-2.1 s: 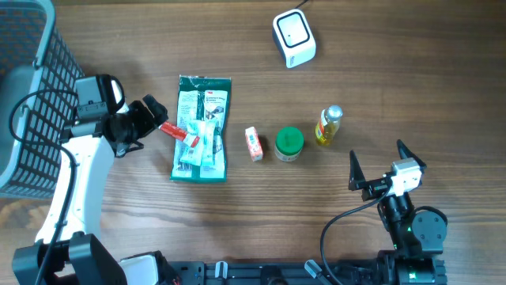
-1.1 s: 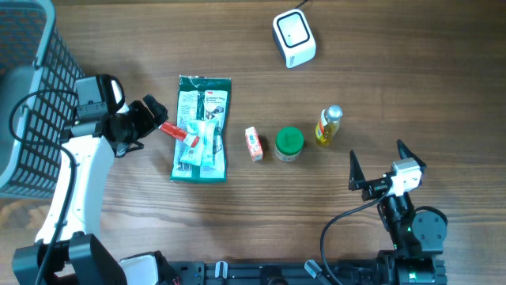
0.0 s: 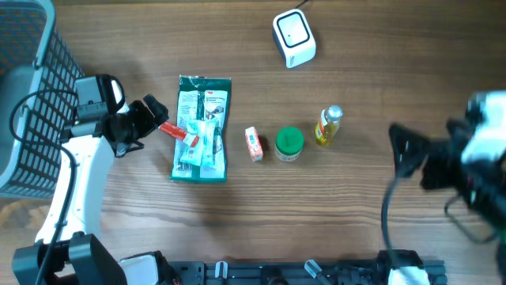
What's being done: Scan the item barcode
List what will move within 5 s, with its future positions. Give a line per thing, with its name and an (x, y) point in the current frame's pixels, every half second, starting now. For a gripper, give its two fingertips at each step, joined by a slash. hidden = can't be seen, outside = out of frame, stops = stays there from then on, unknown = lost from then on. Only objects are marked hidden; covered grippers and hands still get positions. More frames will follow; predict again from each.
yellow oil bottle: (328, 125) (328, 125) (328, 125) (328, 125) (331, 122) (330, 112) (299, 125) (294, 132) (280, 143) (272, 144) (289, 106)
robot's right gripper: (393, 126)/(447, 121) (345, 108)/(380, 108) (319, 113)/(353, 111) (315, 123)/(347, 121) (324, 125)/(338, 124) (336, 109)/(349, 111) (316, 125)/(320, 124) (313, 129)/(317, 129) (293, 144)/(296, 141) (287, 148)/(291, 144) (290, 133)/(298, 132)

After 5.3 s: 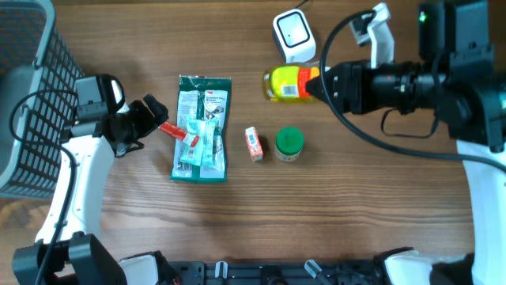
yellow oil bottle: (299, 83) hidden (297, 6) (303, 15) (307, 21) (339, 29) (453, 52) (451, 81) (448, 111) stops
robot's right gripper: (309, 84)/(322, 82) (287, 29)/(303, 26) (283, 8)/(295, 0) (291, 24)/(301, 15) (291, 29)/(303, 22) (314, 23)/(329, 17) (453, 66)/(470, 73) (447, 103)/(461, 111) (436, 102)/(471, 122) (387, 74)/(422, 85) (276, 117)/(314, 119)

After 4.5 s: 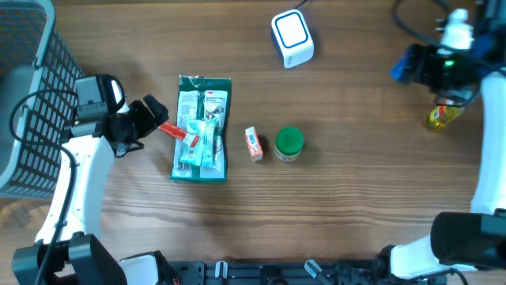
green-lidded jar: (289, 144) (289, 144) (289, 144) (289, 144) (291, 145) (304, 147) (305, 149) (304, 148) (314, 150) (324, 150) (326, 150)
robot's right gripper: (387, 74)/(422, 85) (276, 117)/(314, 119) (273, 138)/(308, 141) (275, 138)/(307, 141) (275, 136)/(304, 138) (295, 145)/(327, 146) (286, 156)/(319, 156) (283, 142)/(318, 143) (308, 145)/(335, 148) (311, 145)/(344, 153) (310, 149)/(340, 157)

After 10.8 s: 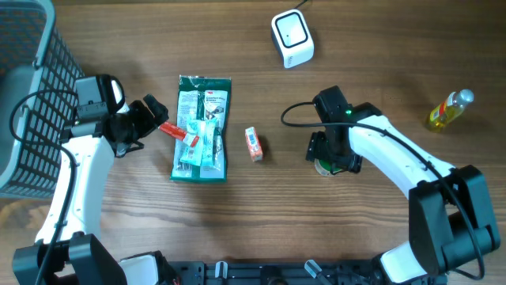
green-lidded jar: (329, 159) (328, 163) (320, 166) (288, 170) (284, 170) hidden hidden hidden (288, 5) (291, 2) (292, 3)
robot's right gripper: (315, 158)/(344, 166) (314, 158)/(341, 166) (305, 159)/(328, 167) (268, 163)/(285, 181) (266, 162)/(282, 181) (293, 144)/(315, 151) (295, 86)/(322, 87) (277, 38)/(300, 38) outside (281, 4)/(304, 4) (282, 6)/(305, 4)

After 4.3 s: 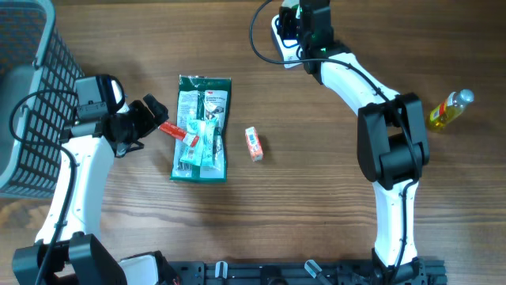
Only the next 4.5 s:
green-lidded jar: (290, 4) (292, 2) (293, 3) hidden (375, 141) (379, 146) (379, 146) (389, 149) (404, 150) hidden
robot's right gripper: (282, 9)/(304, 9) (283, 2)/(306, 2) outside (351, 120)/(378, 120) (355, 144)/(391, 150) (364, 89)/(377, 92) (339, 136)/(340, 136) (372, 149)/(374, 149) (369, 160)/(371, 160) (418, 170)/(418, 170)

